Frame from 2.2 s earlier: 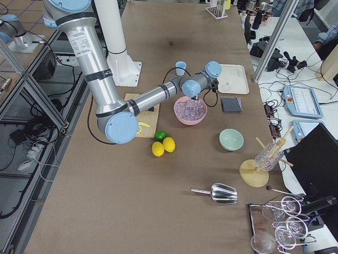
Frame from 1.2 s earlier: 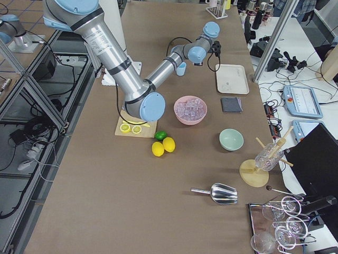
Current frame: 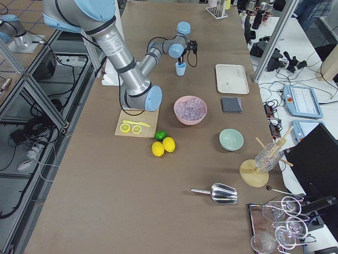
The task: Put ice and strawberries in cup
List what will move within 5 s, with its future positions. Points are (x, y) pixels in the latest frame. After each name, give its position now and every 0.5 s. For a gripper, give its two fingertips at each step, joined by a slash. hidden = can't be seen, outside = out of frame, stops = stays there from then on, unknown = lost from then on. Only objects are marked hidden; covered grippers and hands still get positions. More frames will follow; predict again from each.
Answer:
left gripper: outside outside outside outside (200, 8)/(201, 8) (192, 19)/(193, 19) (182, 31)/(184, 31) (178, 36)/(180, 36) (175, 41)/(176, 40) stops
right gripper: (179, 65)/(182, 65) (180, 65)/(183, 65) (186, 72)/(189, 71) (195, 82)/(199, 81) (204, 92)/(208, 91) (209, 101)/(213, 100) (213, 110)/(217, 109) stops

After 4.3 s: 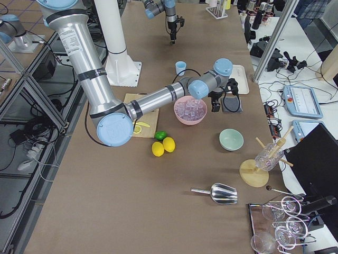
small strawberry: (172, 43) (172, 43) (172, 43) (172, 43) (172, 43) (172, 43) (172, 43) (172, 43) (174, 43) (177, 43) (178, 46)

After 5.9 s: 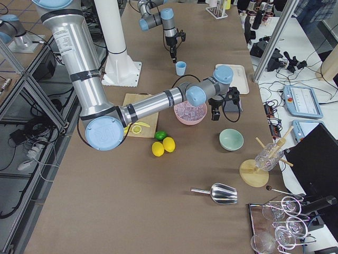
left gripper: (174, 62)/(175, 62) (177, 64)/(178, 63) (179, 65)/(181, 64) (186, 58)/(187, 57) (196, 42)/(197, 42) (205, 27)/(207, 27) (203, 13)/(205, 13) outside outside outside outside
right gripper: (213, 120)/(218, 120) (213, 121)/(219, 120) (214, 121)/(219, 120) (214, 122)/(220, 122) (215, 124)/(220, 124) (215, 127)/(221, 126) (219, 147)/(225, 146) (218, 167)/(224, 166) (215, 184)/(221, 184) (212, 198)/(219, 198) (212, 195)/(219, 195)

